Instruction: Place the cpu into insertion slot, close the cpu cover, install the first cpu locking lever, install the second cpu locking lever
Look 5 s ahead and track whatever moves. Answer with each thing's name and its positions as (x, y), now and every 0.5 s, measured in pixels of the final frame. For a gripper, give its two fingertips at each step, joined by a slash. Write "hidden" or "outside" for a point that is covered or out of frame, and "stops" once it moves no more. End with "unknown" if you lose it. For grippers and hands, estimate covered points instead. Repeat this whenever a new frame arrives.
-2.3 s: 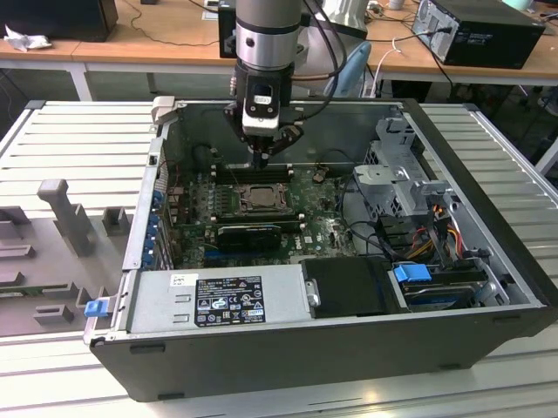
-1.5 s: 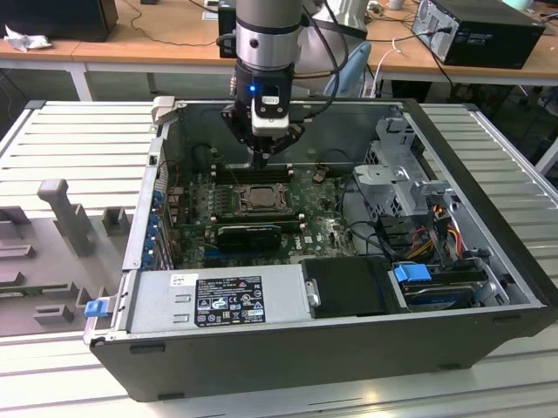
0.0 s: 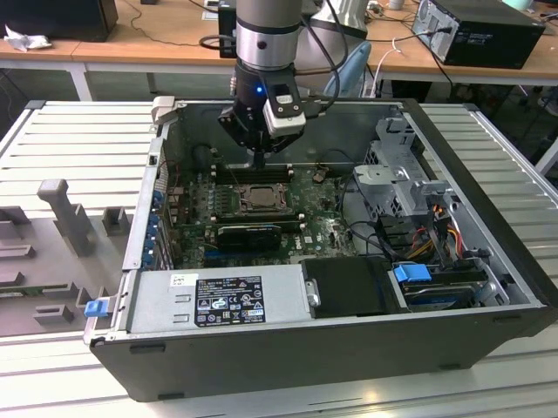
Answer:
gripper: (259, 170)/(259, 170) (259, 170)/(259, 170) (258, 170)/(258, 170) (257, 170)/(257, 170) (254, 170)/(253, 170) (252, 170)/(252, 170) (252, 171)/(252, 171) (244, 171)/(243, 171) (241, 171)/(240, 171) (239, 171)/(238, 171) (233, 172)/(233, 172)

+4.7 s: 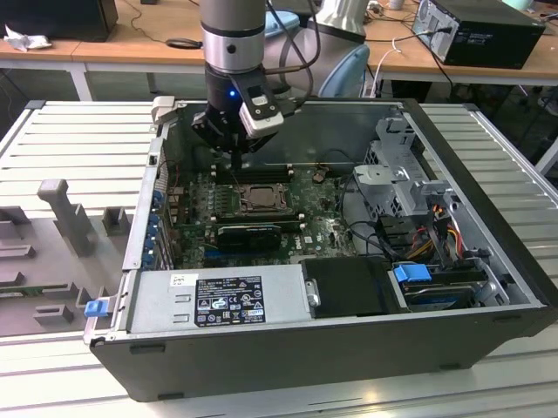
metal CPU locking lever: (233, 174) (233, 174) (233, 174) (233, 174) (233, 174) (233, 174) (233, 174) (234, 174) (240, 175) (246, 175) (252, 176)
gripper: (237, 171)/(236, 171) (231, 172)/(231, 172) (229, 173)/(229, 173) (224, 174)/(224, 174) (215, 174)/(215, 174) (216, 170)/(215, 170) (217, 170)/(217, 170) (220, 169)/(220, 169) (226, 168)/(226, 168) (232, 168)/(232, 168) (243, 168)/(242, 168)

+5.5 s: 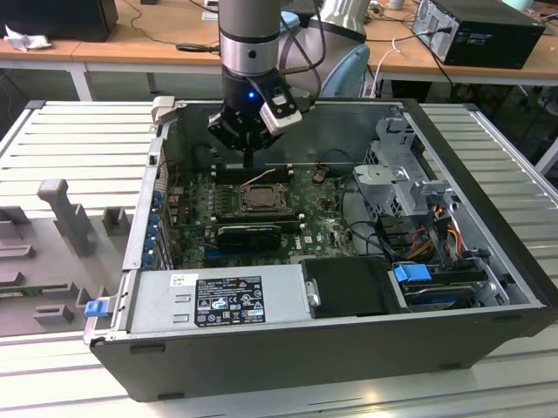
gripper: (249, 167)/(248, 167) (250, 167)/(249, 167) (255, 169)/(254, 169) (257, 171)/(256, 171) (258, 171)/(257, 171) (261, 174)/(261, 174) (263, 176)/(263, 176) (265, 177)/(265, 177) (266, 178)/(266, 178) stops

